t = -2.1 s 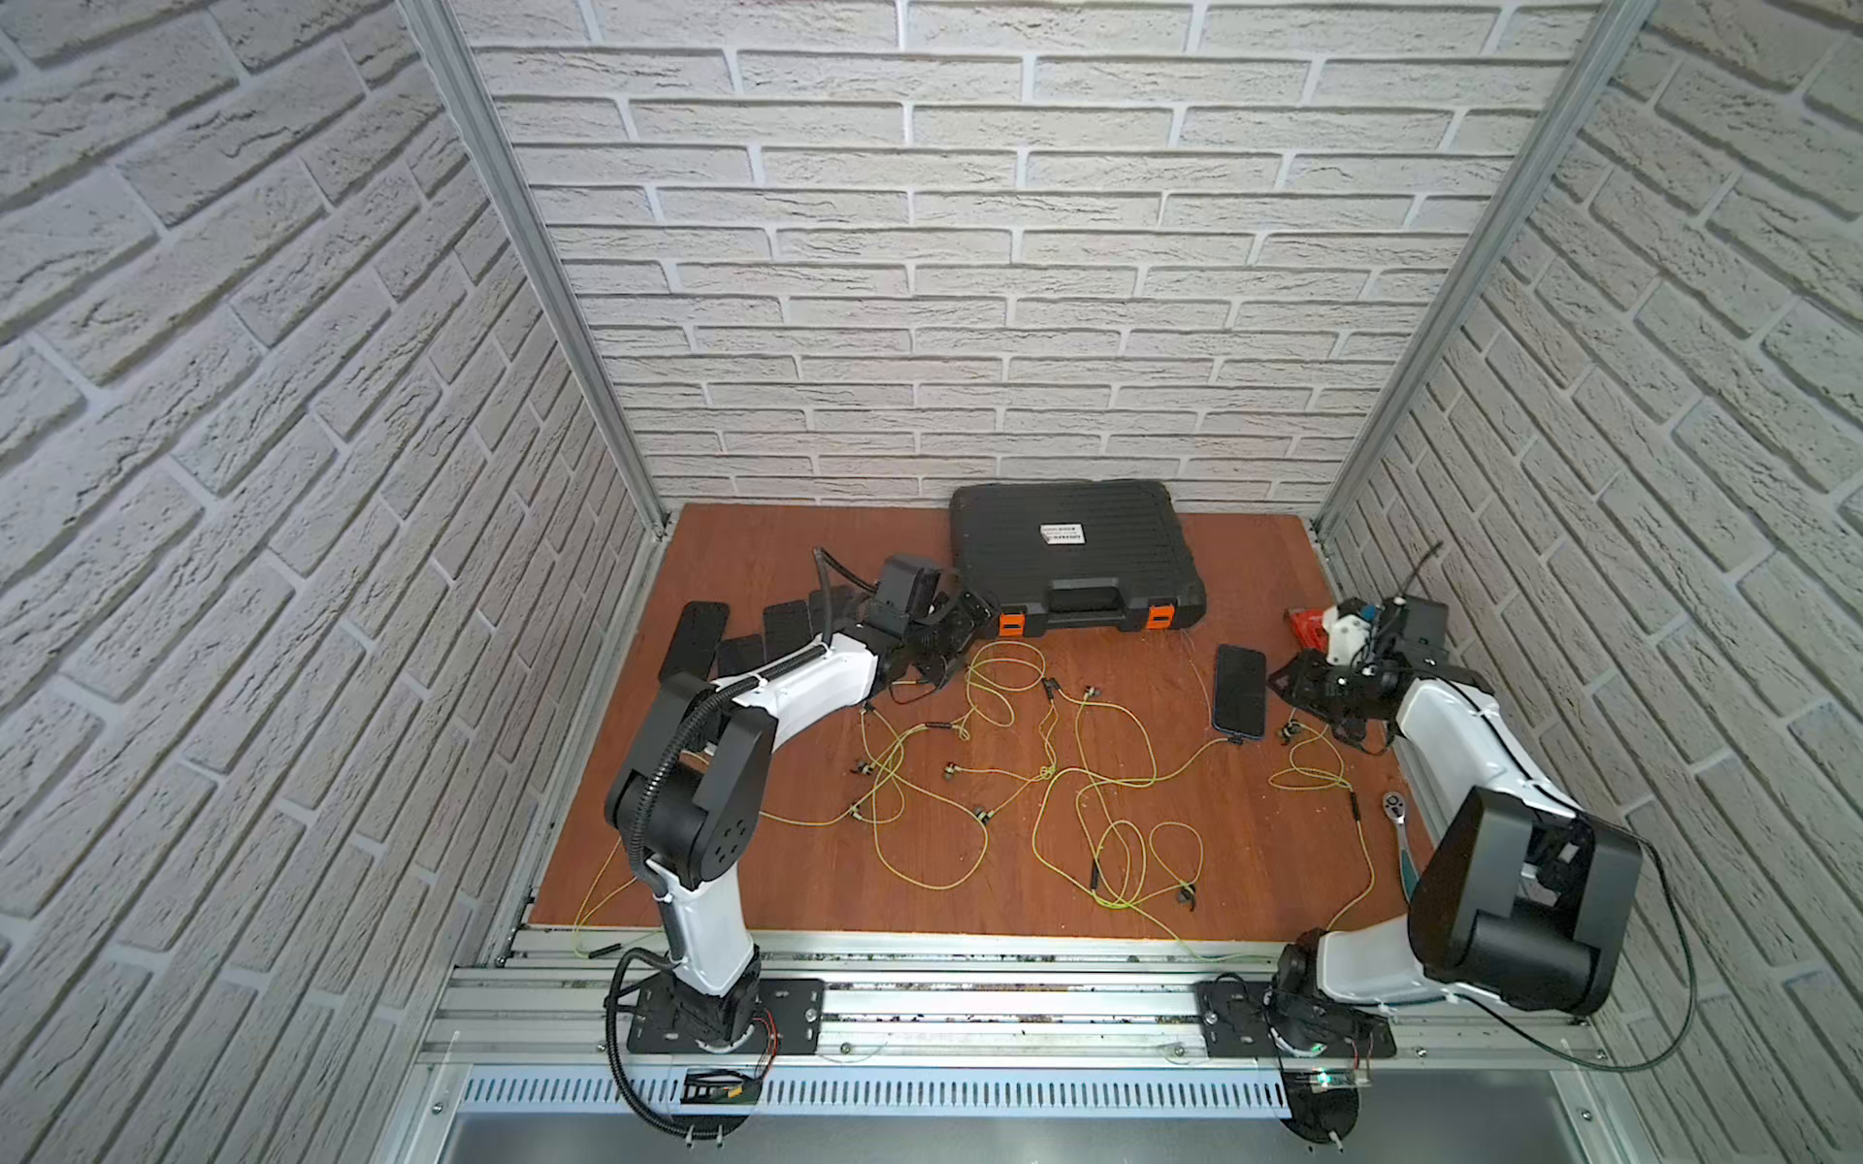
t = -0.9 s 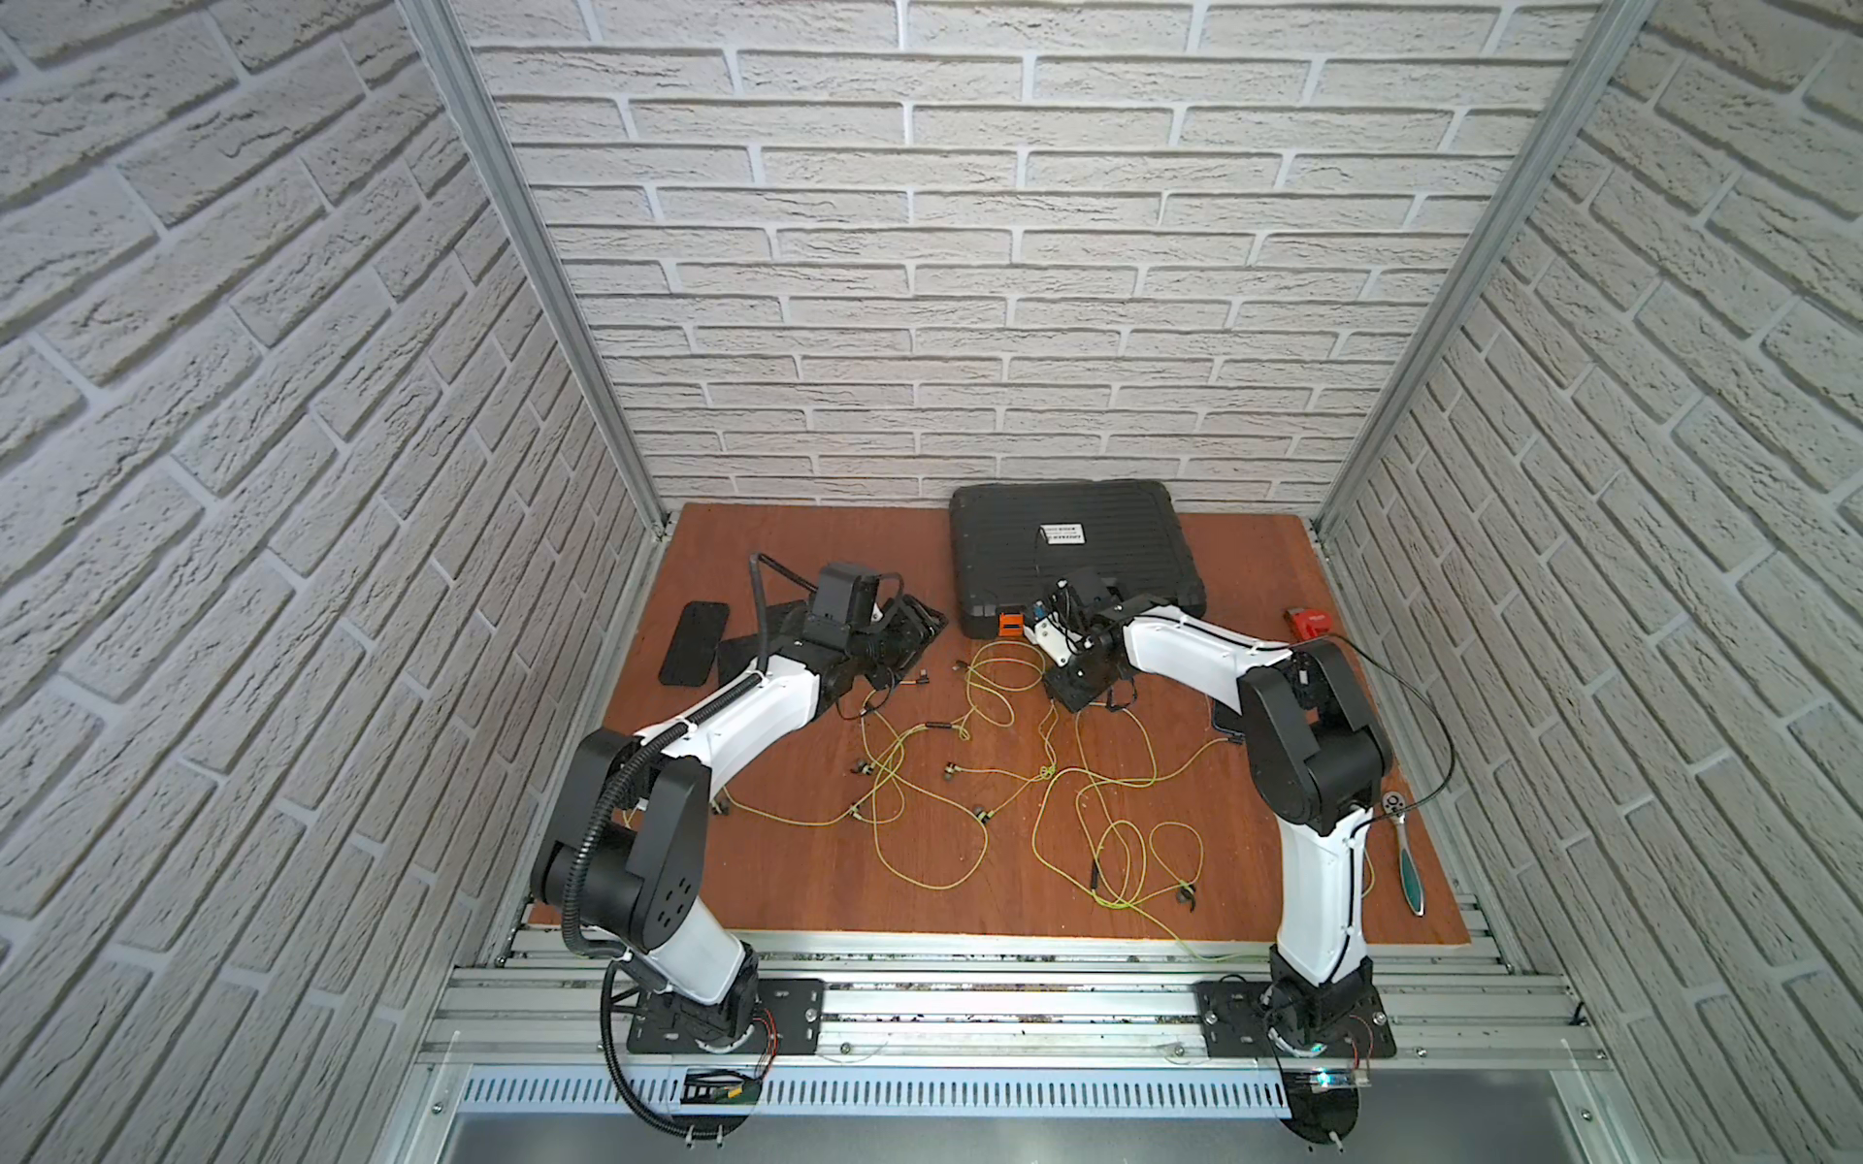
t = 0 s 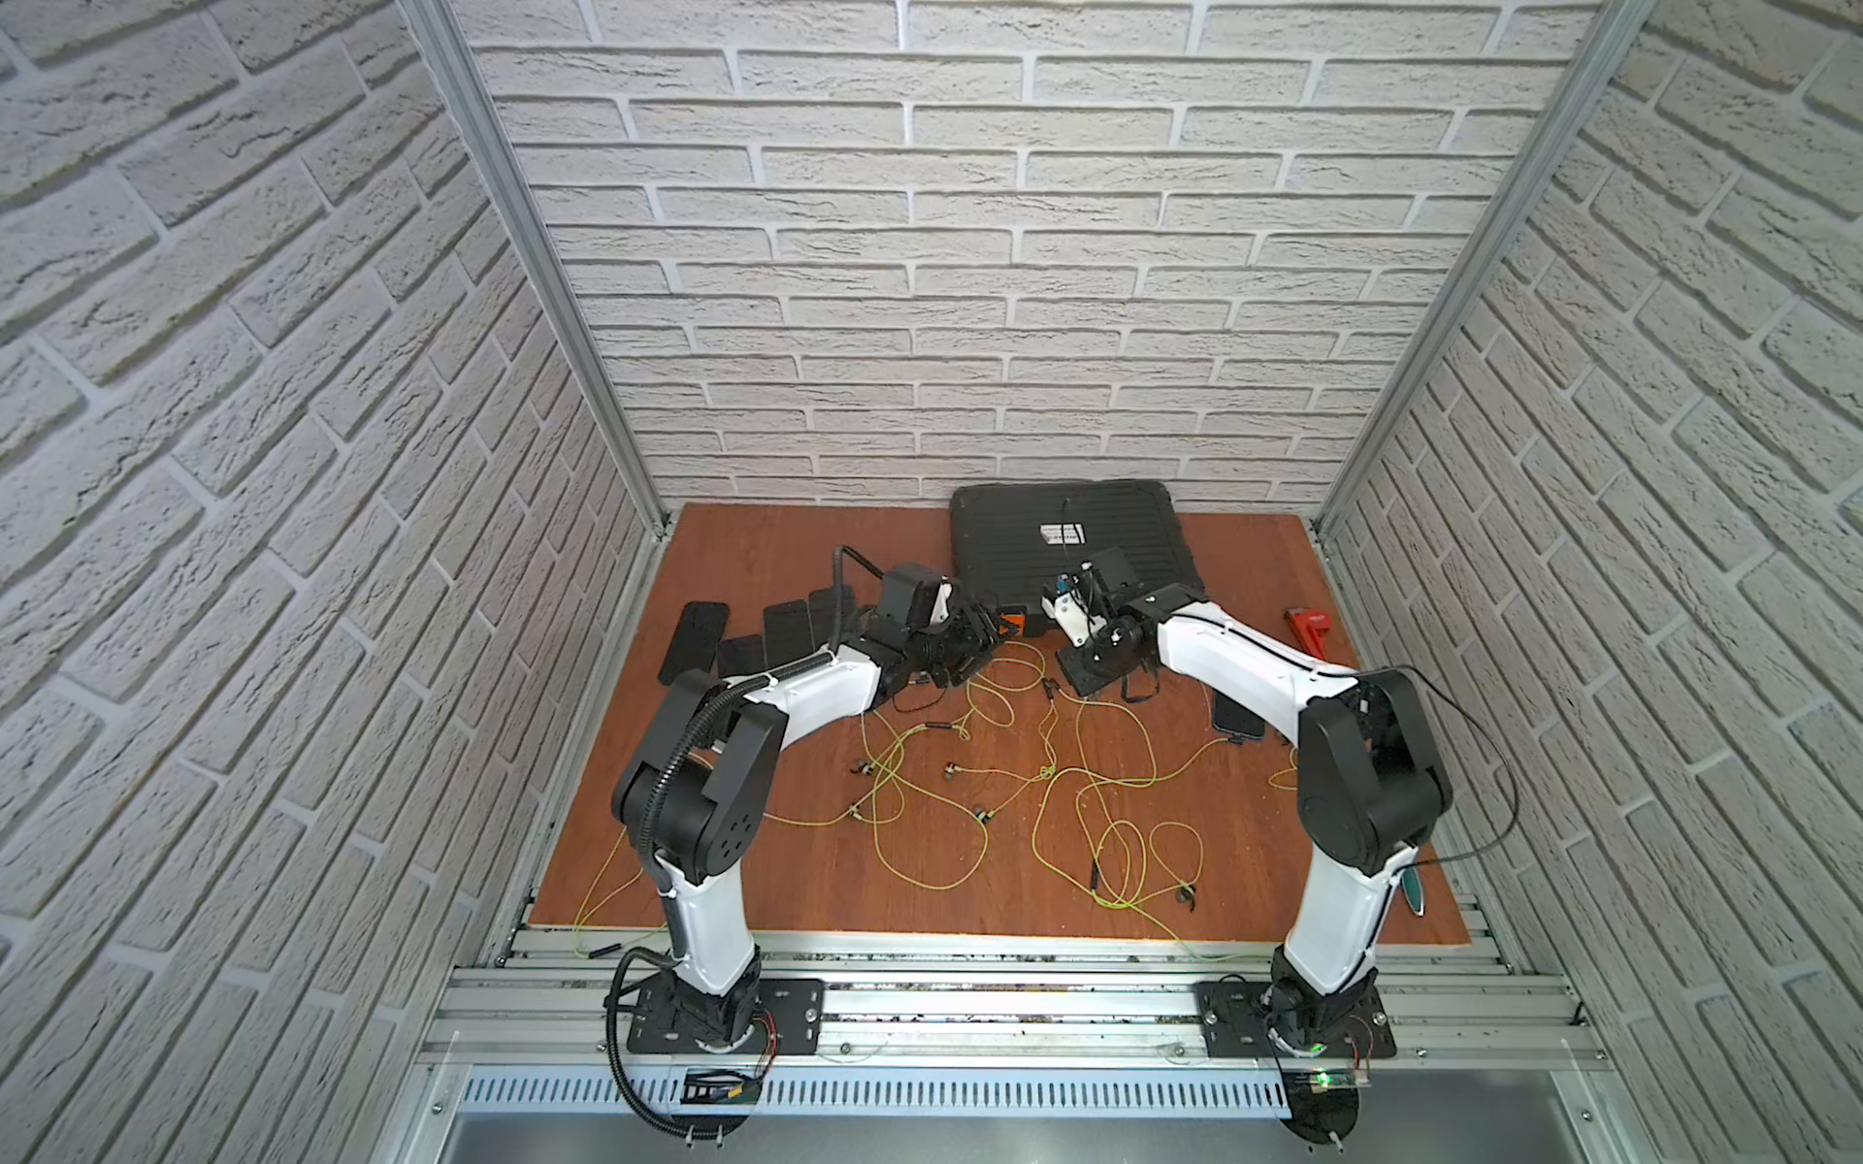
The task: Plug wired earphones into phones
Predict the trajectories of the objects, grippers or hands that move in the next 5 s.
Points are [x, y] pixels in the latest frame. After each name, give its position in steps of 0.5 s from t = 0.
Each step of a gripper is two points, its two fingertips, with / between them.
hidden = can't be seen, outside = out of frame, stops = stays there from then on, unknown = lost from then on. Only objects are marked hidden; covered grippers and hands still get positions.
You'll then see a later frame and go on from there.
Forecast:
robot's left gripper: [991, 653]/[1014, 629] [959, 644]/[980, 619] [949, 651]/[971, 625] [955, 651]/[976, 625] [999, 646]/[1017, 623] [1034, 672]/[1049, 654] [1041, 675]/[1052, 661] stops
robot's right gripper: [1072, 676]/[1082, 671] [1070, 697]/[1081, 690] [1074, 701]/[1081, 696] [1089, 714]/[1090, 714] [1088, 707]/[1089, 707] [1060, 714]/[1061, 714] [1056, 704]/[1057, 704] [1059, 705]/[1060, 705] [1059, 704]/[1059, 704] [1058, 703]/[1059, 703] [1057, 698]/[1076, 694]

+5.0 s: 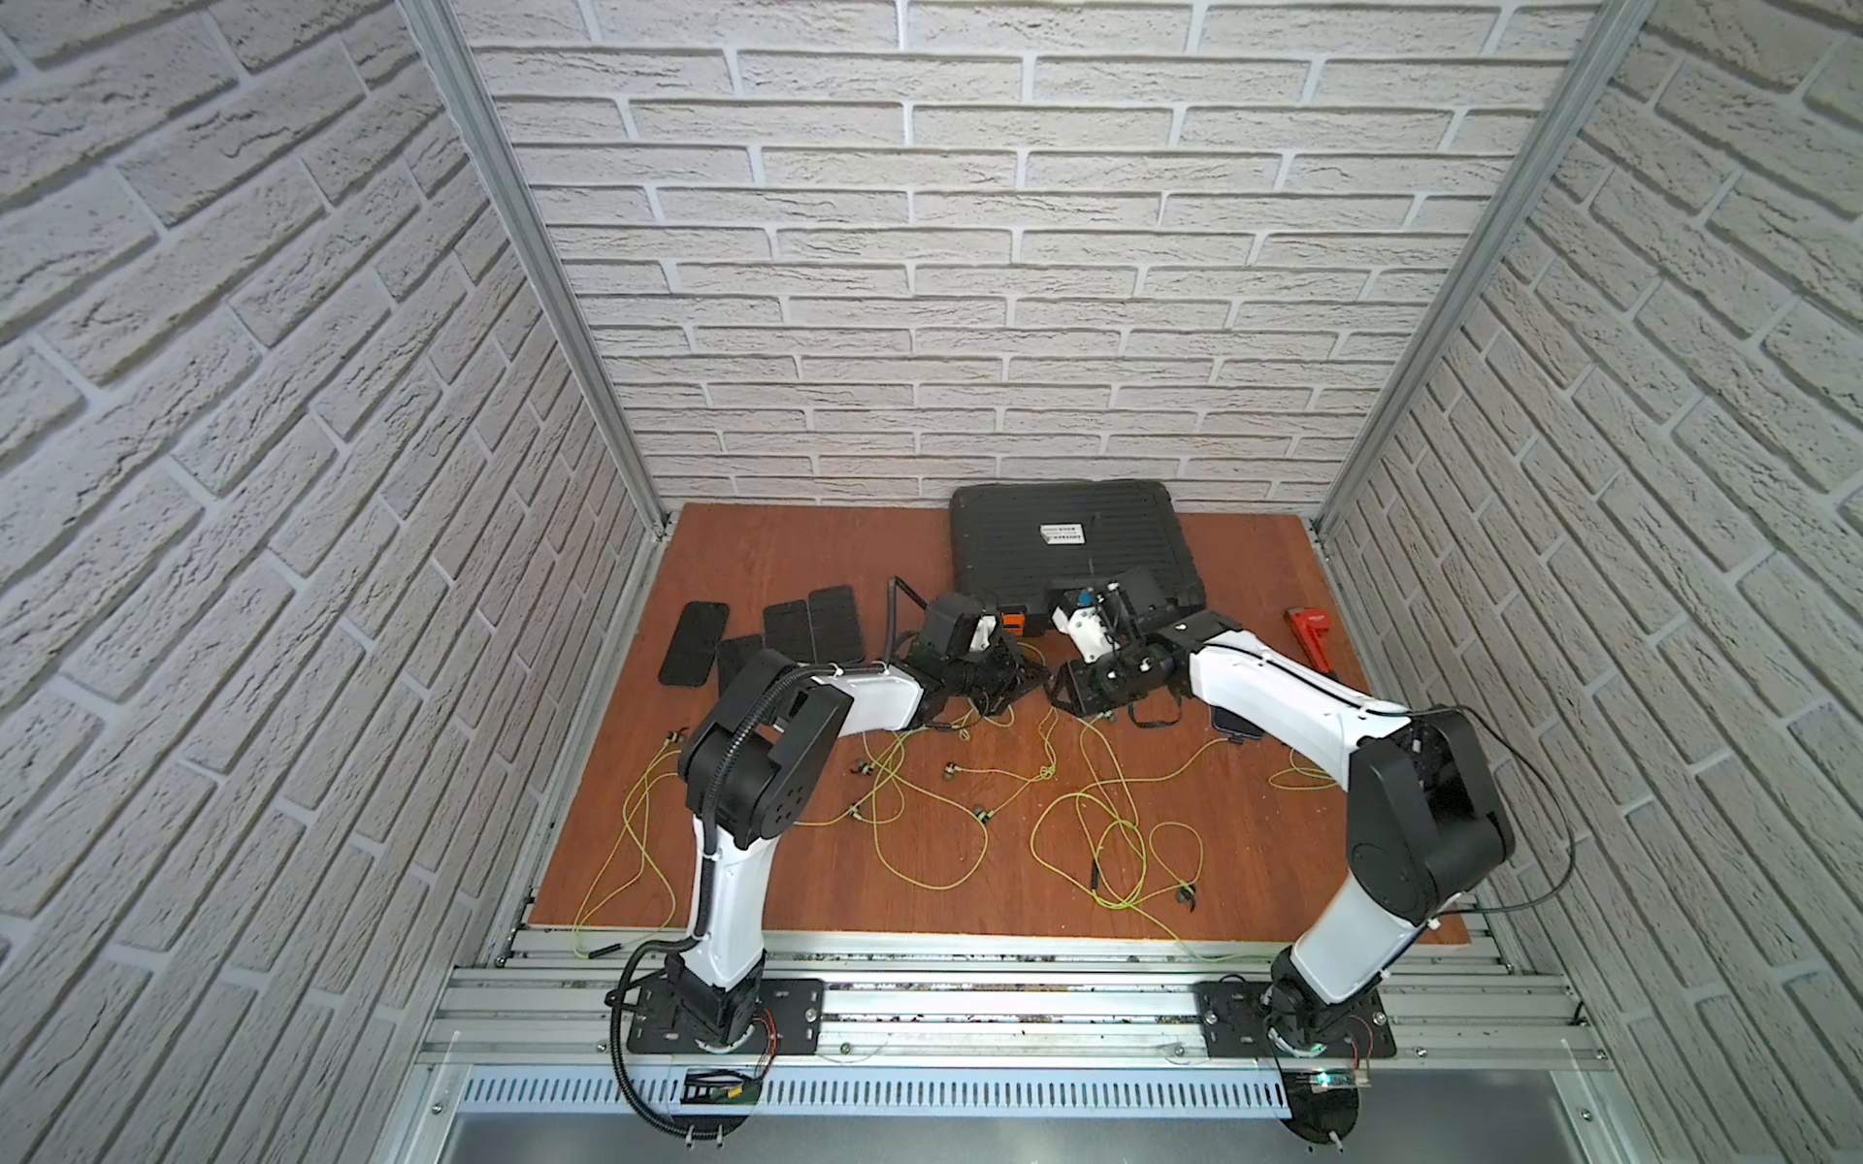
robot's left gripper: [1047, 674]/[1048, 673] [1048, 625]/[1049, 624] [1058, 606]/[1058, 605] [1057, 604]/[1057, 603] [1056, 602]/[1056, 601] [1049, 607]/[1052, 596] [902, 596]/[935, 556] [813, 615]/[866, 587] [807, 581]/[853, 560] [816, 602]/[868, 591] [820, 633]/[873, 627]
robot's right gripper: [1057, 698]/[1077, 694] [1088, 654]/[1096, 660] [1076, 609]/[1079, 617] [1061, 603]/[1063, 608] [1059, 601]/[1061, 605] [1060, 603]/[1061, 605] [1063, 627]/[1065, 629] [1056, 673]/[1059, 673] [1069, 692]/[1072, 692] stops

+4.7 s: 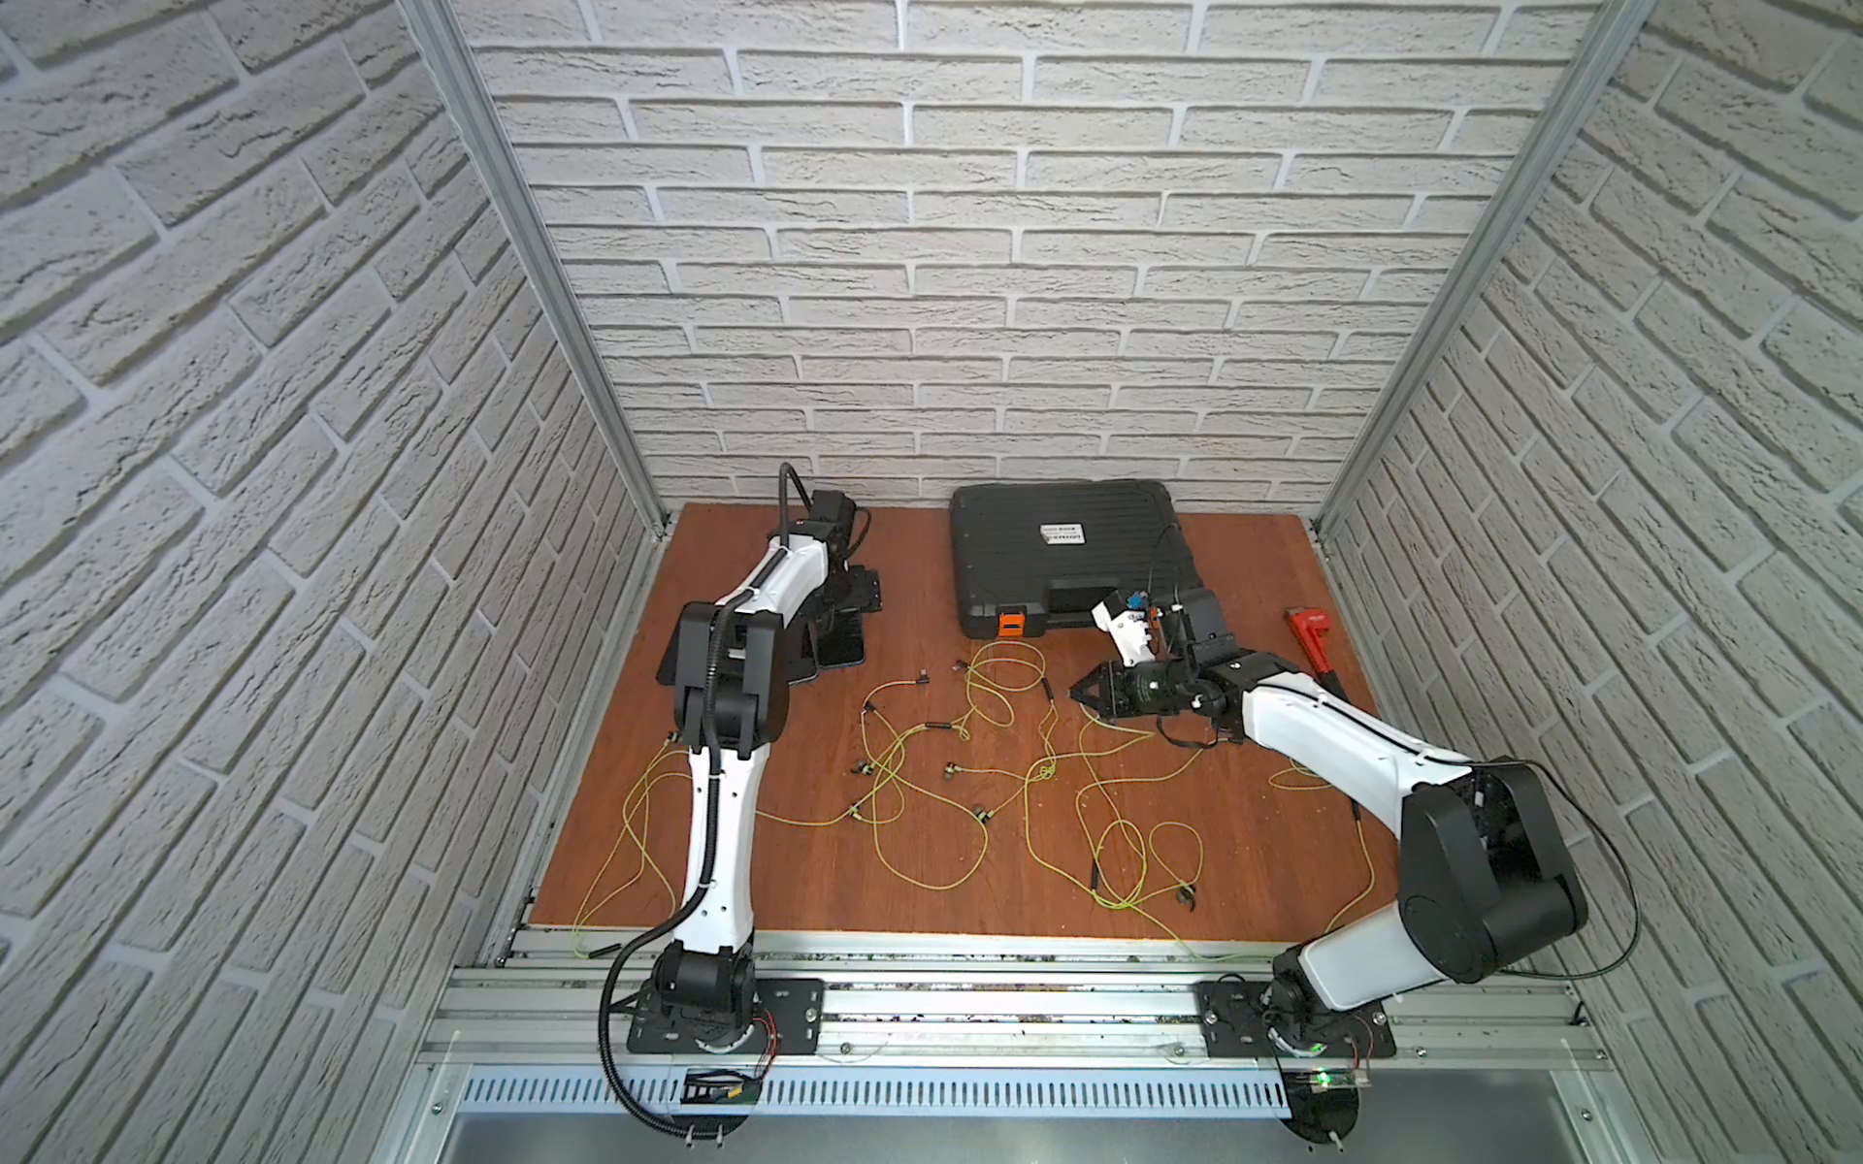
black smartphone: [838, 626] [841, 626] [844, 629] [849, 631] [857, 634] [884, 647] [929, 638] [943, 631] stops
robot's left gripper: [815, 618]/[870, 609] [821, 633]/[873, 629] [825, 638]/[877, 636] [831, 650]/[876, 647] [838, 662]/[885, 654] [883, 677]/[918, 643] [949, 664]/[960, 616] stops
robot's right gripper: [1073, 693]/[1076, 693] [1073, 689]/[1076, 689] [1075, 688]/[1078, 688] [1075, 688]/[1078, 688] [1070, 694]/[1072, 693] [1033, 688]/[1035, 687] [1012, 672]/[1015, 671] [1003, 652]/[1006, 650] [1000, 642]/[1003, 640] stops

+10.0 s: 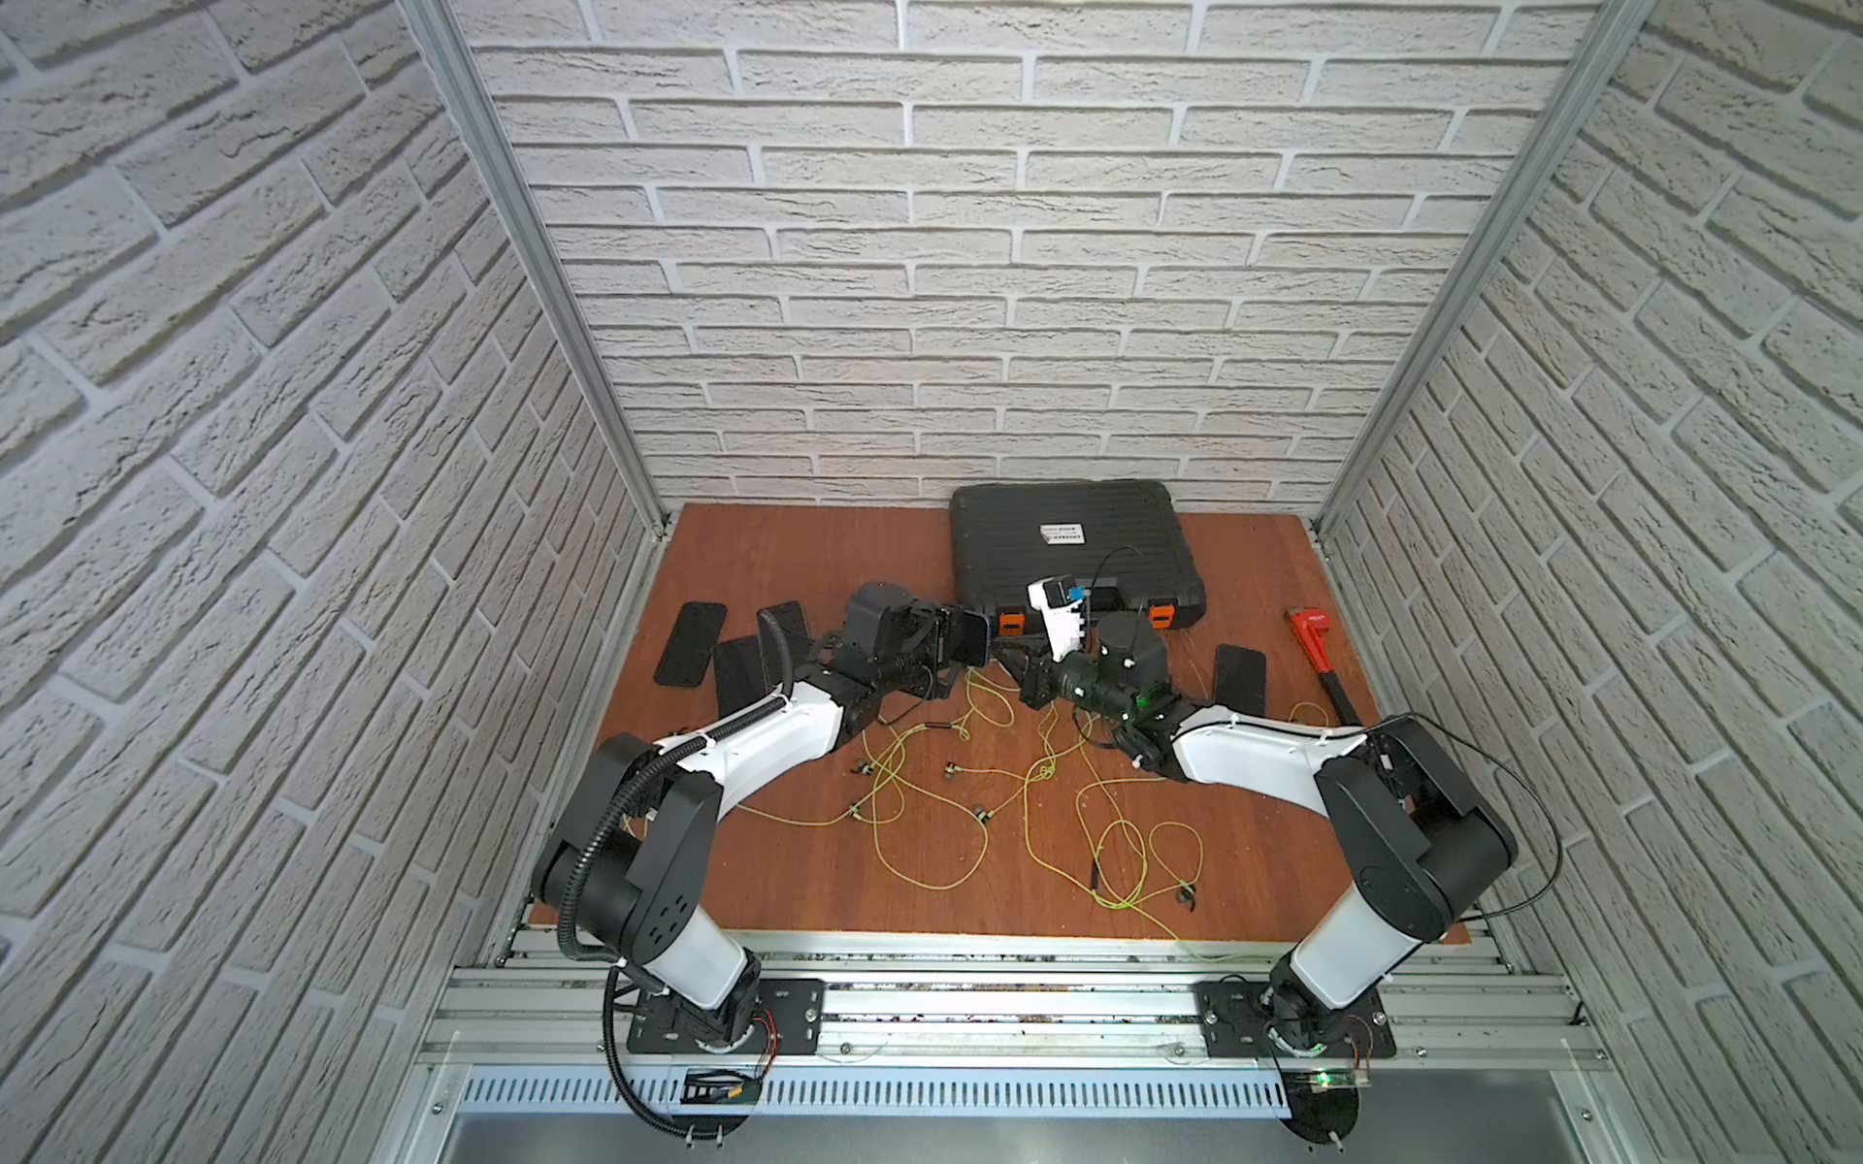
black smartphone: [943, 634] [944, 634] [954, 630] [972, 622] [1008, 640] [1016, 640] [1022, 642] [1111, 675] [1171, 696] [1156, 689] [1153, 691]
yellow wired earphones: [1095, 812] [1095, 812] [1095, 812] [1097, 812] [1106, 821] [1106, 821] [1107, 821] [1117, 831] stops
robot's left gripper: [960, 659]/[963, 610] [962, 657]/[965, 609] [982, 666]/[987, 617] [969, 658]/[987, 613] [1006, 667]/[1038, 631] [1014, 662]/[1048, 628] [1013, 658]/[1047, 625] [985, 627]/[1026, 582] [939, 635]/[971, 598] [934, 646]/[953, 621] [935, 662]/[951, 638]
robot's right gripper: [991, 647]/[994, 645] [987, 643]/[990, 642] [988, 644]/[994, 641] [1045, 627]/[1062, 624] [1052, 652]/[1065, 654] [1045, 655]/[1050, 656] [1045, 650]/[1048, 651] [1113, 675]/[1117, 676] [1198, 731]/[1202, 733] [1176, 710]/[1179, 713] [1178, 714]/[1183, 719]

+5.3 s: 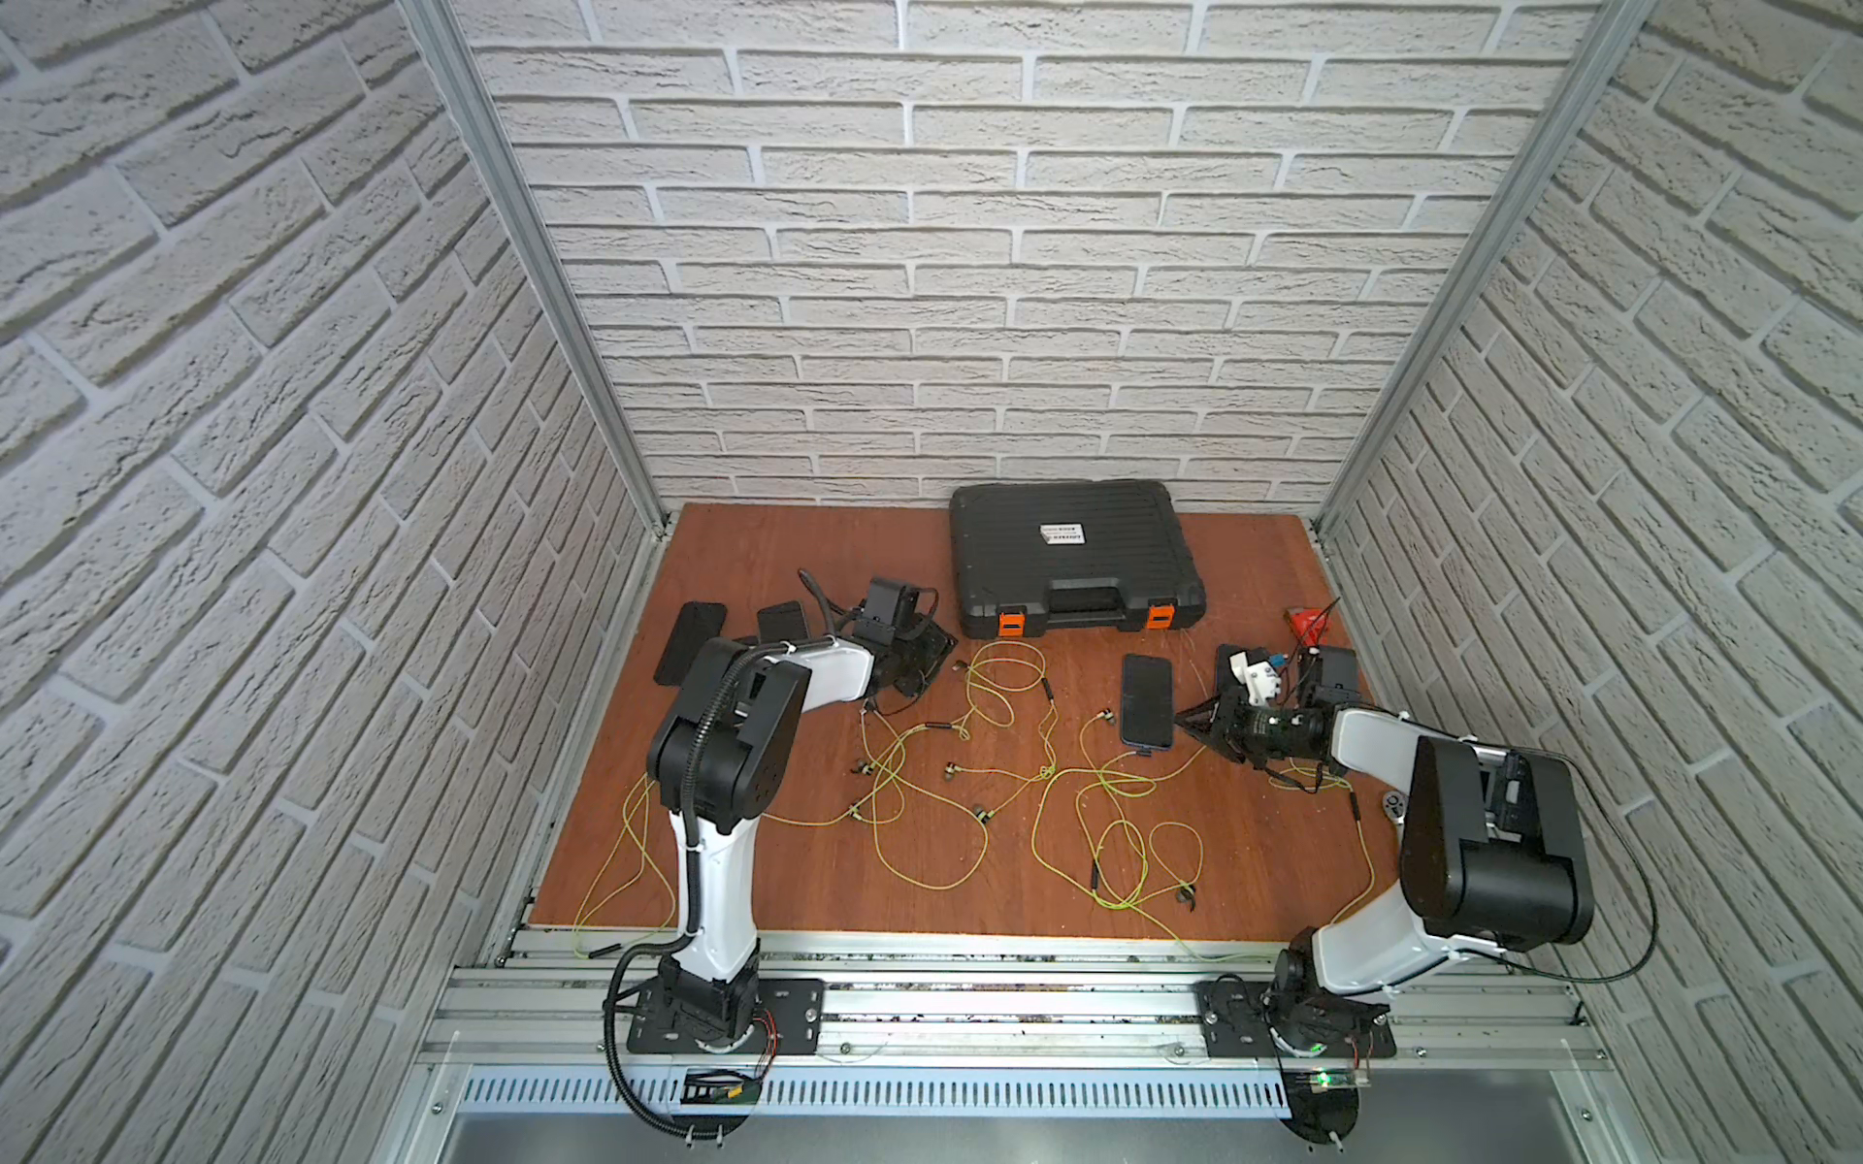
robot's left gripper: [939, 667]/[957, 641] [953, 665]/[964, 645] [957, 679]/[969, 652] [959, 685]/[971, 662] [960, 675]/[962, 670] [953, 671]/[956, 669] [967, 623]/[968, 622] [1000, 616]/[1000, 615] stops
robot's right gripper: [1178, 720]/[1186, 728] [1191, 709]/[1201, 717] [1193, 710]/[1203, 718] [1191, 706]/[1202, 713] [1191, 705]/[1201, 711] [1160, 681]/[1169, 685] [1069, 665]/[1075, 667] [1029, 636]/[1034, 637] [1023, 616]/[1025, 619] stops

